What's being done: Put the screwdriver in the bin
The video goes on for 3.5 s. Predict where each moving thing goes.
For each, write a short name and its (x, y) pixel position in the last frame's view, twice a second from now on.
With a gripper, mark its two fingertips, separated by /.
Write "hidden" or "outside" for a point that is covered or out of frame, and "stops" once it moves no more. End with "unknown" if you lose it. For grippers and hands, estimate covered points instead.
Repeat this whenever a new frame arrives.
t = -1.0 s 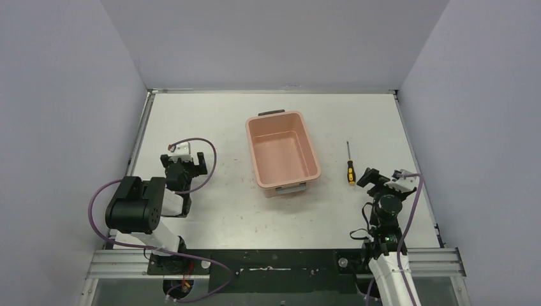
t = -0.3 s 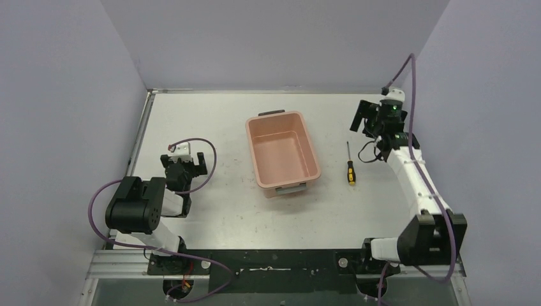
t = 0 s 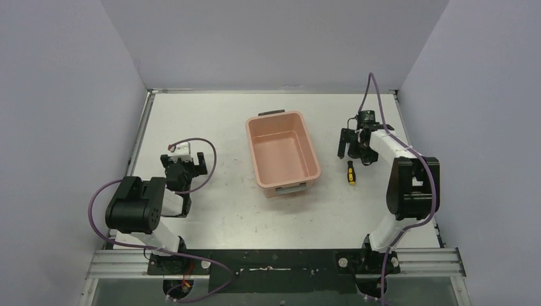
screwdriver with yellow and black handle: (350, 164) (353, 161) (342, 111) (274, 139) (281, 165) stops
right gripper: (340, 156)/(371, 161) (350, 164)/(358, 165) (339, 116)/(348, 117) (272, 144)/(281, 142) (278, 171)/(290, 168) (276, 168)/(305, 164) (287, 142)/(323, 140) (347, 147)/(382, 152)

